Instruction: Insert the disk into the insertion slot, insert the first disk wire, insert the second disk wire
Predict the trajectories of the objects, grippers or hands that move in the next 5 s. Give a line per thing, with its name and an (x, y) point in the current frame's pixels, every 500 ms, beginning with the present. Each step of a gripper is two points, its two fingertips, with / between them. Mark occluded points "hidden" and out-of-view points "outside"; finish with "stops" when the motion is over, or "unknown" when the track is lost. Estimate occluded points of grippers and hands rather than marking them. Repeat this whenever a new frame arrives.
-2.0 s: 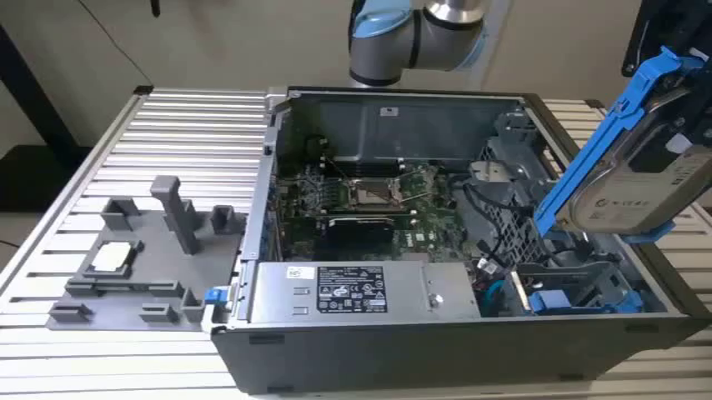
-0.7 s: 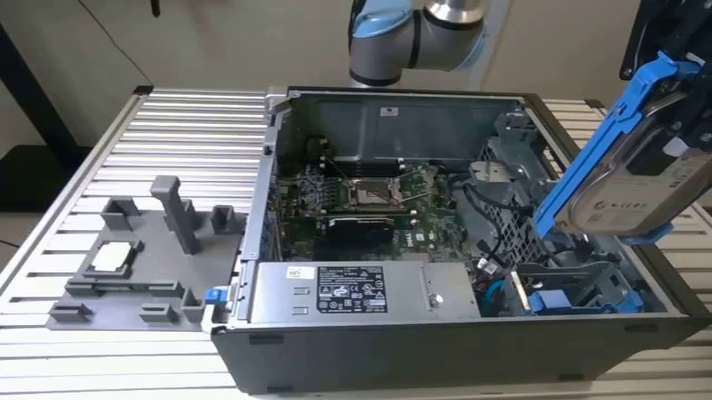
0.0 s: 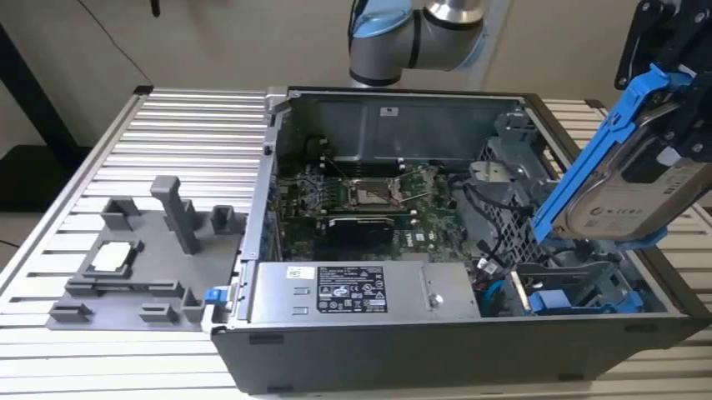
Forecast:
hard disk in blue caddy: (650, 170) (648, 173) (645, 177) (643, 182) (640, 186) (637, 191) (635, 196) (633, 201) (630, 206) (626, 212) (623, 218)
gripper: (617, 158)/(635, 178) (614, 162)/(632, 182) (612, 165)/(629, 185) (609, 170)/(626, 190) (606, 175)/(622, 195) (604, 179)/(620, 199) (603, 182)/(619, 202) (603, 187)/(618, 207) (602, 192)/(618, 212) (600, 198)/(615, 218) (600, 204)/(615, 225)

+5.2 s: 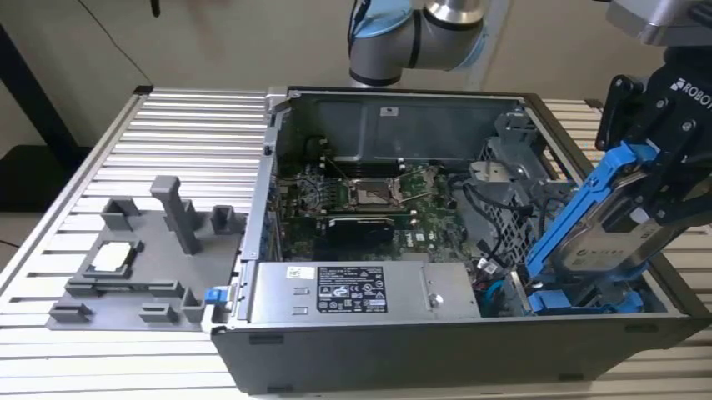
hard disk in blue caddy: (622, 220) (619, 225) (616, 229) (614, 233) (612, 236) (609, 241) (606, 246) (603, 250) (600, 254) (597, 257) (595, 260)
gripper: (600, 206)/(615, 227) (597, 211)/(612, 231) (594, 214)/(608, 235) (591, 218)/(605, 238) (589, 221)/(603, 241) (587, 226)/(600, 246) (583, 232)/(596, 253) (578, 238)/(591, 259) (574, 244)/(586, 264) (569, 250)/(581, 270) (569, 250)/(580, 271)

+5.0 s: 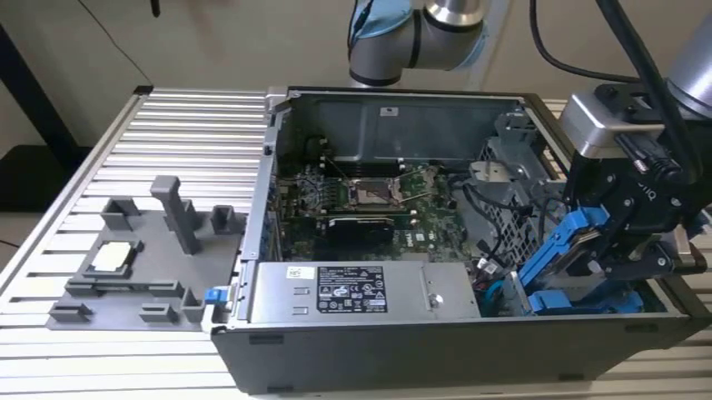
hard disk in blue caddy: (595, 260) (588, 269) (580, 278) (573, 287) (565, 296) stops
gripper: (569, 250)/(580, 271) (568, 250)/(580, 271) (565, 243)/(585, 277) (565, 240)/(587, 278) (569, 234)/(592, 273) (572, 229)/(596, 268) (574, 226)/(597, 265) (578, 217)/(600, 255) (582, 206)/(602, 244) (584, 205)/(605, 243) (591, 205)/(613, 242)

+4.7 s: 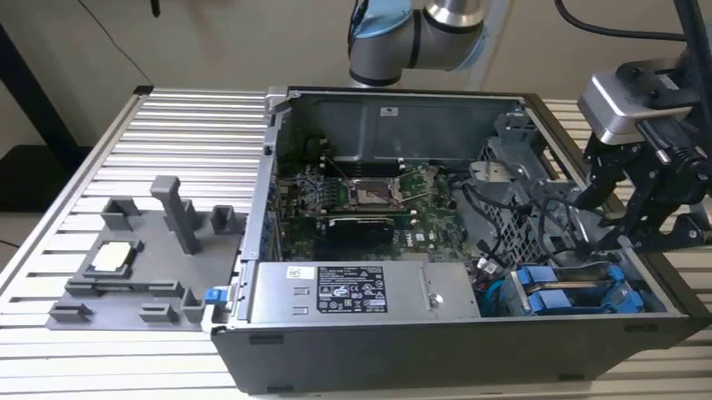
gripper: (587, 205)/(608, 243) (594, 205)/(617, 242) (602, 204)/(624, 242) (607, 203)/(631, 240) (607, 203)/(631, 239) (608, 203)/(631, 239) (608, 203)/(631, 239) (611, 211)/(625, 232) (615, 217)/(620, 225) stops

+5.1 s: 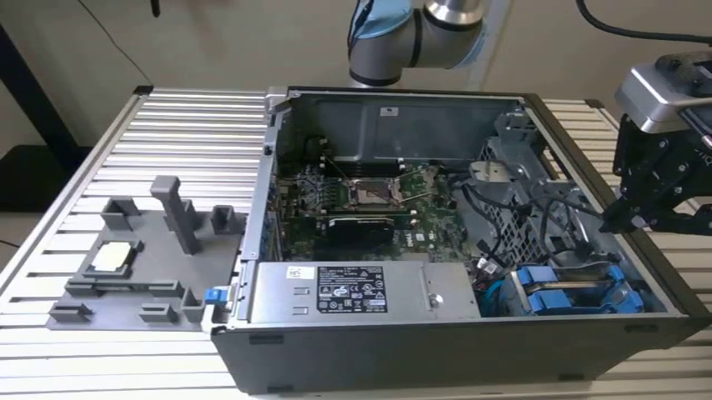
gripper: (615, 218)/(620, 226) (613, 225)/(619, 233) (610, 230)/(616, 238) (606, 235)/(611, 242) (601, 237)/(606, 245) (599, 241)/(604, 248) (600, 244)/(605, 252) (601, 246)/(605, 254) (600, 248)/(604, 256) stops

